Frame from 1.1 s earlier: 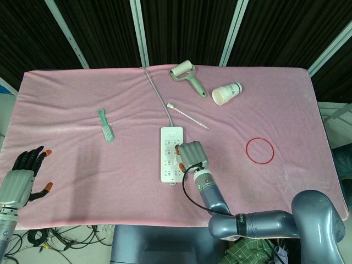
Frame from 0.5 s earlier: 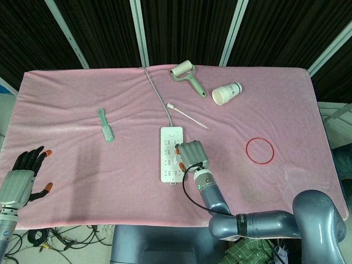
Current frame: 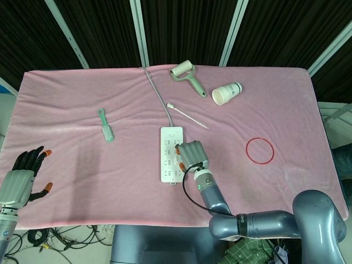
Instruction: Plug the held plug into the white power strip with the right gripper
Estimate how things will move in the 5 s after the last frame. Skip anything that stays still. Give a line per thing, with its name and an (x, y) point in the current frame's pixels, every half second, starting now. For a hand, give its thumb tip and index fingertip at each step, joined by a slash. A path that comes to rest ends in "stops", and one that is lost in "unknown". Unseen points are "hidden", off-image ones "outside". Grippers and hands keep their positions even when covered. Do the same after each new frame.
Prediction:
white plug adapter: (181, 158) (180, 158) (179, 159) (178, 159) (178, 159) (178, 161) (177, 162) stops
right robot hand: (180, 163)/(179, 153) (180, 164)/(178, 154) (179, 164)/(176, 154) (178, 164)/(175, 155) (177, 164)/(175, 155) (178, 166)/(175, 156) (177, 166)/(174, 157) stops

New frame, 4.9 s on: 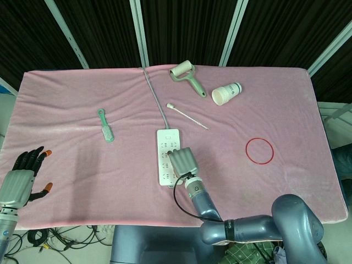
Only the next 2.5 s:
right robot hand: (175, 168)/(172, 158) (172, 170)/(169, 161) (175, 170)/(171, 157) (182, 168)/(176, 149) (204, 161)/(198, 140) (256, 177)/(254, 151)

